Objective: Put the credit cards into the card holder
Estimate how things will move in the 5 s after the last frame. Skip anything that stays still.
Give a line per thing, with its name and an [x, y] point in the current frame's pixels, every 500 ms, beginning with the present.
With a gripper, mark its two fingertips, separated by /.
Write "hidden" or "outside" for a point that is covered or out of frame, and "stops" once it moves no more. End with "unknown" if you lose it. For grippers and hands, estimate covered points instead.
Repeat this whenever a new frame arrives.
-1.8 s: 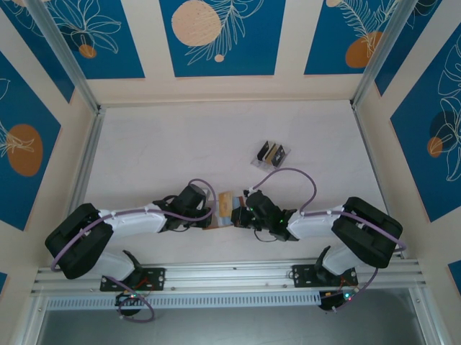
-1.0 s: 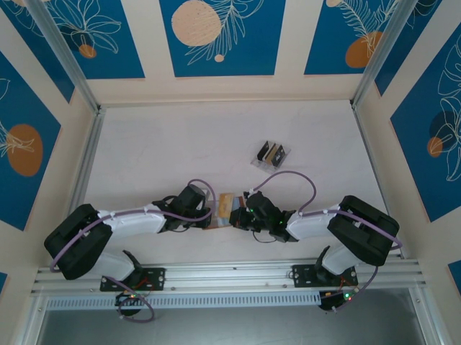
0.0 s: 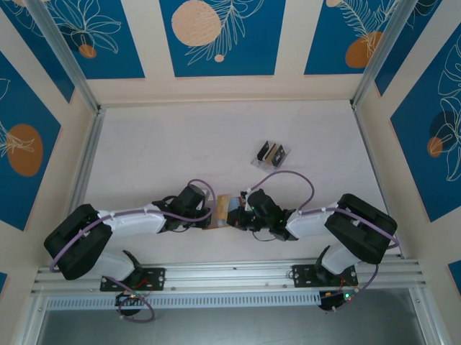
robot's right gripper: [226, 219]/[226, 219] [225, 223]/[226, 223] [225, 220]/[225, 220] [224, 222]/[226, 222] [226, 214]/[233, 215] [226, 207]/[234, 208] [223, 207]/[231, 207] [221, 207]/[228, 206] [220, 206]/[225, 206] [220, 205]/[221, 205] [226, 204]/[226, 204]

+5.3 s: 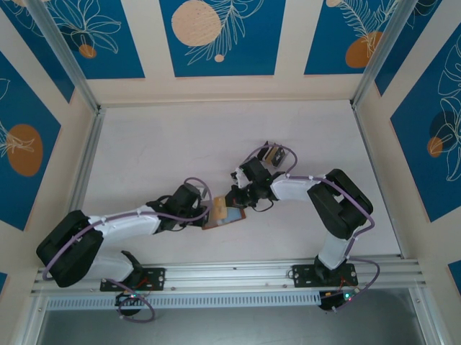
gold credit card: [220, 208] [221, 210] [219, 211] [215, 213] [213, 214] [213, 214] [213, 215] stops
robot's left gripper: [205, 215]/[207, 215] [204, 215]/[205, 215] [204, 215]/[205, 215] [204, 215]/[206, 215] [204, 215]/[205, 215] [204, 215]/[205, 215] [205, 215]/[206, 215] [204, 216]/[205, 216] [201, 217]/[203, 217] [198, 218]/[200, 218] [198, 224]/[198, 224]
robot's right gripper: [225, 205]/[226, 205] [227, 208]/[227, 208] [224, 210]/[224, 210] [218, 212]/[219, 212] [217, 214]/[223, 214] [225, 210]/[225, 210] [223, 216]/[224, 216] [219, 218]/[223, 217] [218, 217]/[225, 216] [225, 212]/[228, 211] [220, 214]/[221, 213]

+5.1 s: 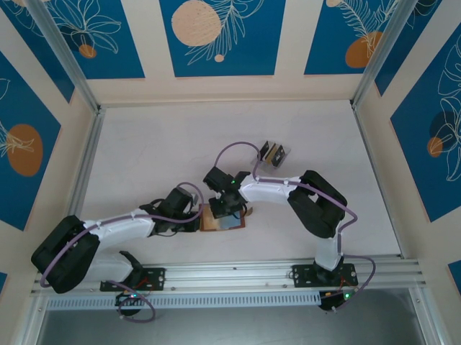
robot's right gripper: [218, 214]/[220, 214] [220, 211]/[226, 209] [228, 206]/[236, 202] [230, 206]/[230, 206] [229, 205]/[236, 202] [230, 208]/[237, 204] [230, 208]/[233, 207] [229, 208]/[230, 207] [220, 206]/[220, 206] [209, 208]/[218, 207] [227, 204]/[234, 203]

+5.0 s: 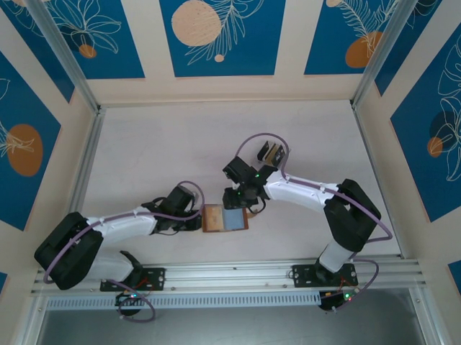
robot's left gripper: [199, 223]/[200, 223] [199, 224]/[201, 224] [199, 224]/[201, 224] [200, 224]/[201, 224] [200, 224]/[201, 224] [200, 224]/[201, 224] [200, 224]/[201, 224] [201, 223]/[202, 223] [201, 224]/[202, 224] [197, 222]/[205, 221] [183, 226]/[196, 225]
robot's right gripper: [228, 205]/[235, 204] [242, 210]/[250, 208] [241, 217]/[248, 215] [237, 215]/[247, 211] [235, 212]/[246, 208] [227, 211]/[237, 207] [229, 211]/[230, 210] [219, 211]/[224, 210] [209, 213]/[219, 213] [202, 211]/[214, 212] [189, 203]/[200, 204]

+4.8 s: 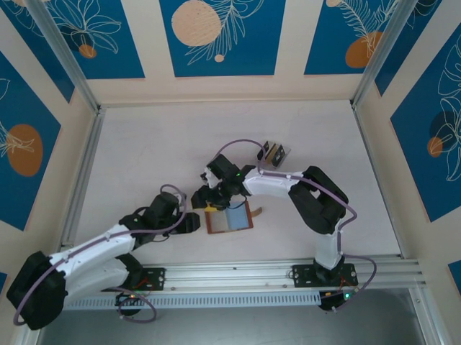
black credit card: [278, 156] hidden hidden [278, 156] [278, 156] [278, 156] [278, 156] [279, 156] [276, 159] [257, 176] [238, 192]
robot's left gripper: [187, 222]/[199, 221] [181, 226]/[195, 226] [196, 215]/[211, 215] [200, 210]/[213, 211] [200, 212]/[210, 213] stops
robot's right gripper: [194, 208]/[205, 209] [185, 182]/[197, 183] [235, 156]/[249, 159] [263, 153]/[276, 156] [267, 150]/[279, 152] [269, 153]/[279, 154] [272, 155]/[280, 156] [275, 152]/[281, 153] [278, 153]/[279, 153] [271, 145]/[272, 145] [240, 188]/[240, 188]

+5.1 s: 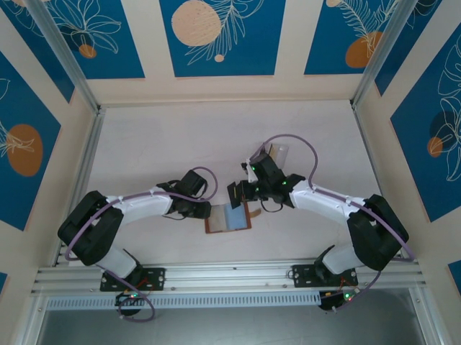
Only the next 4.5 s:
black credit card: [234, 196] [227, 201] [226, 204] [227, 205] [227, 205] [226, 207] [225, 209] [224, 213] [224, 216] [224, 217]
robot's right gripper: [237, 192]/[237, 192] [227, 196]/[227, 196] [230, 201]/[230, 201] [229, 202]/[230, 202] [231, 203]/[231, 203] [231, 205]/[232, 205] [229, 207]/[230, 207] [230, 214]/[230, 214] stops

